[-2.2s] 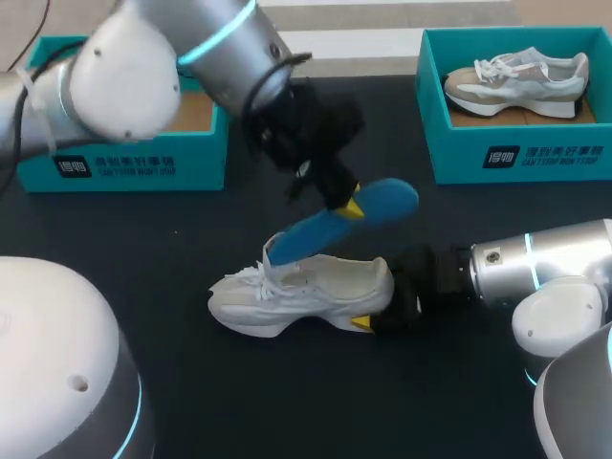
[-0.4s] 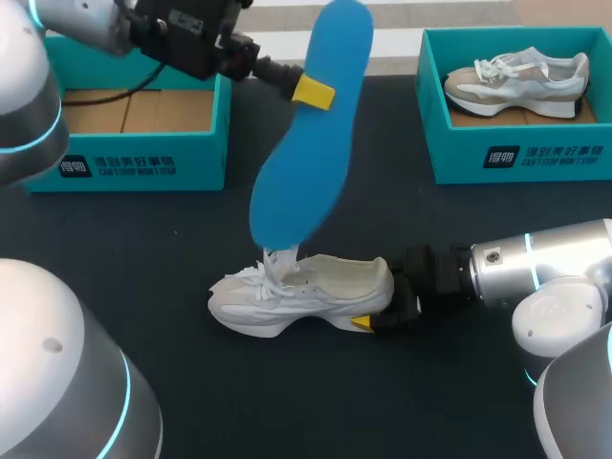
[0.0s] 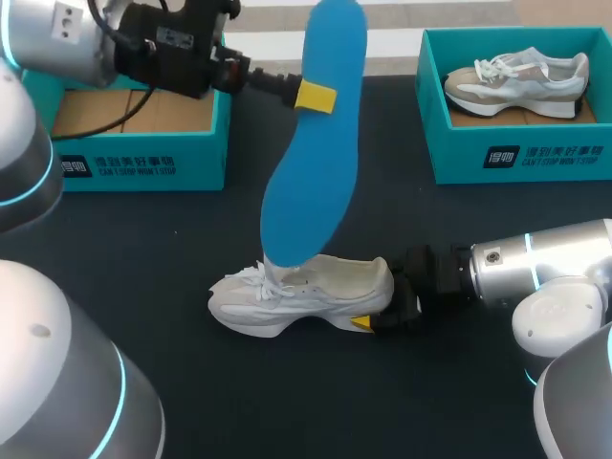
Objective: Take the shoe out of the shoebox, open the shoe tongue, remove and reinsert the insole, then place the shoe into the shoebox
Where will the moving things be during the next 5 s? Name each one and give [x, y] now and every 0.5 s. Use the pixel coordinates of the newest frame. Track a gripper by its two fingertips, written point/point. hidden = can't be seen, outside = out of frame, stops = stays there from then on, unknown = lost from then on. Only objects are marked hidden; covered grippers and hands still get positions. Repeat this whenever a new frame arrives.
blue and black insole: [317, 142] [340, 142] [363, 143] stops
robot's left gripper: [332, 105]/[333, 105] [349, 107]/[349, 106] [385, 91]/[385, 91] [379, 85]/[379, 84] [377, 91]/[377, 90] stops
robot's right gripper: [352, 324]/[354, 285] [352, 324]/[354, 285] [352, 324]/[354, 285] [352, 324]/[354, 285] [352, 327]/[354, 284] [350, 326]/[353, 282] [359, 322]/[363, 278] [366, 312]/[375, 270] [365, 303]/[379, 262] [365, 305]/[377, 261] [371, 307]/[380, 261]

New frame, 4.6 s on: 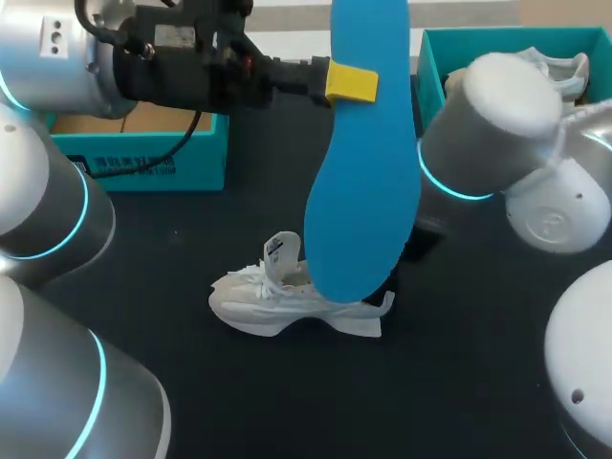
white and beige sneaker: [302, 295] [302, 295] [302, 295] [302, 295] [302, 295] [301, 294] [300, 293] [306, 290] [315, 287] stops
robot's right gripper: [365, 304]/[376, 260] [371, 307]/[381, 261] [369, 307]/[380, 262] [364, 291]/[373, 246] [343, 277]/[349, 236] [324, 284]/[329, 256] [324, 284]/[324, 283] [327, 291]/[328, 290] [337, 292]/[338, 292] [355, 284]/[357, 283] [345, 284]/[347, 284]

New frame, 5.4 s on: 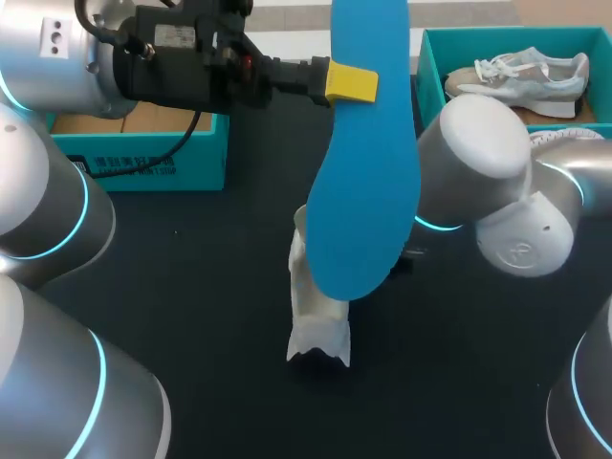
blue and black insole: [365, 145] [365, 145] [365, 145] [365, 145] [365, 145] [365, 145] [365, 145] [365, 145] [365, 128] [353, 111] [345, 100]
robot's left gripper: [376, 92]/[376, 91] [376, 92]/[376, 91] [376, 92]/[376, 91] [376, 92]/[376, 91] [376, 92]/[376, 91] [376, 92]/[376, 91] [376, 92]/[376, 91] [376, 92]/[376, 91] [368, 91]/[367, 91] [358, 107]/[358, 110] [348, 104]/[347, 108]
robot's right gripper: [337, 295]/[339, 295] [331, 298]/[343, 300] [311, 279]/[352, 293] [324, 272]/[361, 288] [342, 251]/[367, 275] [370, 219]/[386, 249] [380, 194]/[391, 227] [380, 189]/[391, 222] stops

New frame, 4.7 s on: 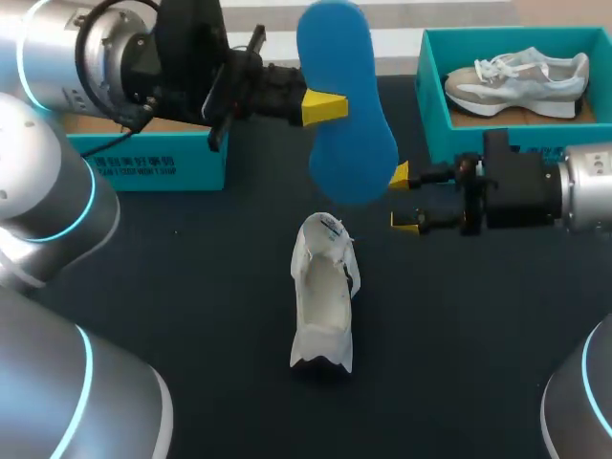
blue and black insole: [346, 104] [344, 98] [321, 117] [301, 142] [283, 171] [291, 218] [306, 213] [315, 204] [323, 194] [330, 199] [336, 206]
robot's left gripper: [348, 104]/[348, 108] [348, 105]/[348, 109] [336, 123]/[335, 128] [301, 149]/[301, 152] [282, 182]/[282, 185] [289, 234]/[289, 236] [307, 231]/[307, 233] [329, 218]/[329, 219] [329, 212]/[329, 214] [331, 221]/[331, 223] [306, 182]/[296, 212]
robot's right gripper: [380, 188]/[390, 222] [380, 188]/[390, 222] [380, 188]/[390, 222] [380, 188]/[390, 222] [385, 180]/[393, 216] [377, 161]/[380, 200] [344, 159]/[348, 194] [327, 172]/[329, 188] [325, 173]/[326, 185] [326, 179]/[326, 181] [341, 188]/[341, 190]

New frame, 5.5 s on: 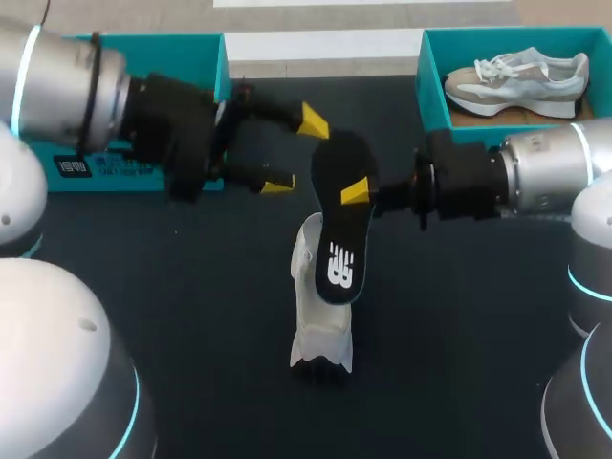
blue and black insole: [342, 214] [341, 213] [343, 216] [344, 217] [345, 218] [348, 218] [356, 220] [356, 223] [360, 218] [363, 205] [347, 205]
robot's left gripper: [326, 136]/[295, 183] [344, 131]/[291, 170] [353, 149]/[291, 180] [366, 149]/[297, 168] [368, 149]/[298, 159] [381, 144]/[311, 155] [354, 133]/[289, 159] [315, 124]/[263, 166] [305, 125]/[268, 173] [300, 139]/[278, 186] [323, 150]/[314, 195]
robot's right gripper: [341, 205]/[342, 207] [339, 205]/[340, 207] [341, 208]/[342, 210] [341, 211]/[341, 213] [343, 209]/[344, 211] [346, 208]/[346, 210] [354, 209]/[355, 211] [354, 213]/[354, 215] [357, 212]/[358, 213] [362, 194]/[362, 197] [346, 193]/[346, 195]

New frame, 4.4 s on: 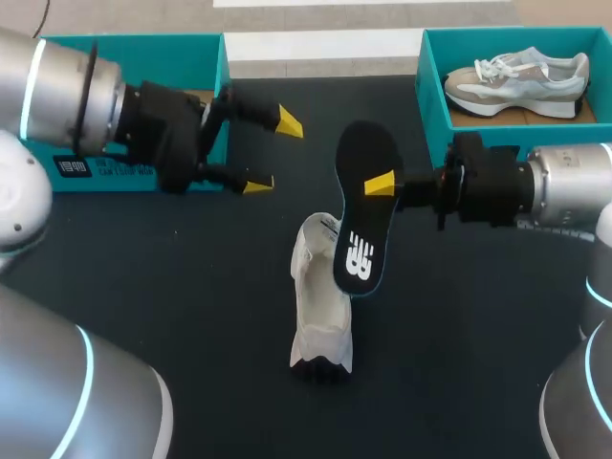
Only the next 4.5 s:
blue and black insole: [366, 205] [351, 205] [339, 205] [330, 205] [321, 205] [304, 201] [292, 196] [292, 196] [286, 201] [268, 217]
robot's left gripper: [300, 138]/[274, 185] [319, 146]/[307, 193] [337, 163]/[336, 186] [347, 170]/[347, 180] [343, 177]/[342, 181] [319, 184]/[319, 188] [311, 181]/[310, 186] [312, 181]/[311, 185] [313, 185]/[312, 190] [289, 215]/[289, 219]
robot's right gripper: [364, 195]/[364, 197] [350, 193]/[350, 195] [338, 194]/[338, 196] [336, 195]/[336, 198] [353, 191]/[355, 211] [382, 208]/[394, 219] [385, 218]/[405, 213] [376, 237]/[399, 215] [375, 258]/[391, 211] [380, 279]/[390, 221]

